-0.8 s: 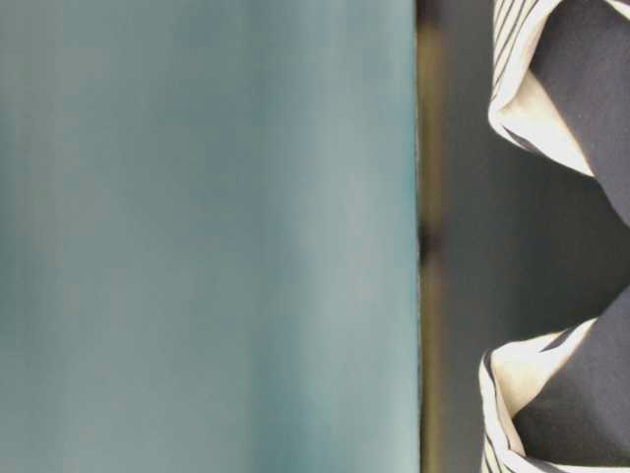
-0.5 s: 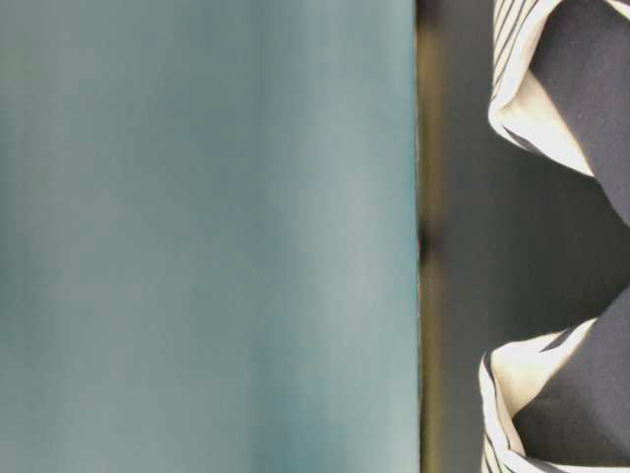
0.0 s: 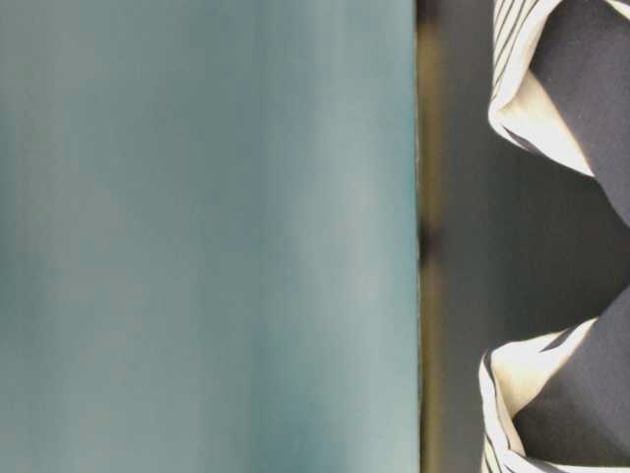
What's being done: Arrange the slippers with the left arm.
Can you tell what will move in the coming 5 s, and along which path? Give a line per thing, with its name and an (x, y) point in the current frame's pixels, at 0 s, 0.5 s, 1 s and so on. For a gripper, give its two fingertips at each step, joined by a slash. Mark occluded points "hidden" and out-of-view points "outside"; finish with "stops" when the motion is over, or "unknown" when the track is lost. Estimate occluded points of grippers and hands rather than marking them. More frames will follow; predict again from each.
striped slipper with navy insole: (569, 400) (569, 400) (569, 400) (567, 398) (497, 350) (519, 342) (542, 333) (554, 329) stops
black and white gripper: outside (416, 427)/(405, 452) (511, 406)/(499, 419) (518, 433)/(512, 435) (436, 340)/(431, 342) (461, 332)/(456, 334) (487, 323)/(482, 326) (501, 319)/(496, 322) (504, 317)/(499, 320) (523, 316)/(502, 322) (442, 215)/(425, 228)

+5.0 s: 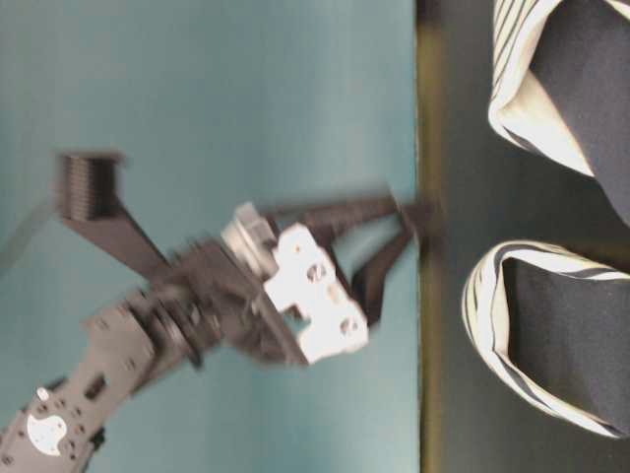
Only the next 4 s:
striped slipper with navy insole: (571, 87) (572, 87) (558, 92) (483, 121) (408, 149) (479, 155) (529, 166) (549, 164) (561, 160)
black and white gripper: (441, 214)/(424, 227) (510, 112)/(491, 137) (549, 41)/(531, 73) (466, 95)/(455, 113) (384, 149)/(380, 153) (449, 159)/(444, 163) (492, 166)/(487, 171) (518, 160)/(498, 175) (534, 156)/(504, 177)

